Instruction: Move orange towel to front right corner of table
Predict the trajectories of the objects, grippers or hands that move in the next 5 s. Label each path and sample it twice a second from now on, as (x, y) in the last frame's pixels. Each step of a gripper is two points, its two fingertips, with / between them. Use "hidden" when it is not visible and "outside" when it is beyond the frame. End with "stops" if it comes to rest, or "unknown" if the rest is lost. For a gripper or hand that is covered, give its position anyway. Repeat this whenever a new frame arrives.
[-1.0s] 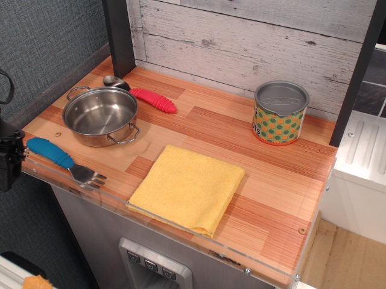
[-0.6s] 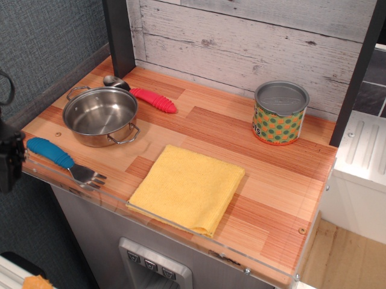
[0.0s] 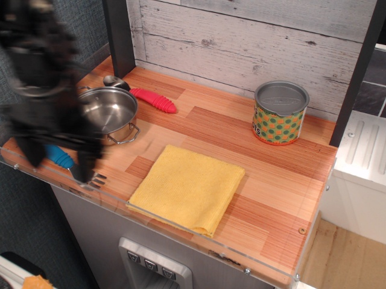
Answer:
folded yellow-orange towel: (188, 188) (188, 188) (188, 188) (198, 180) (215, 175) (245, 186) (259, 196) (262, 210) stops
black robot gripper: (36, 166)/(84, 182) (105, 166)/(136, 179) (152, 180)/(160, 182) (165, 175)/(173, 176) (182, 170)/(190, 172) (210, 178)/(218, 180) (224, 185)/(232, 188) (215, 190)/(238, 199) (199, 161)/(243, 181) (176, 131)/(221, 153) (143, 95)/(187, 114)

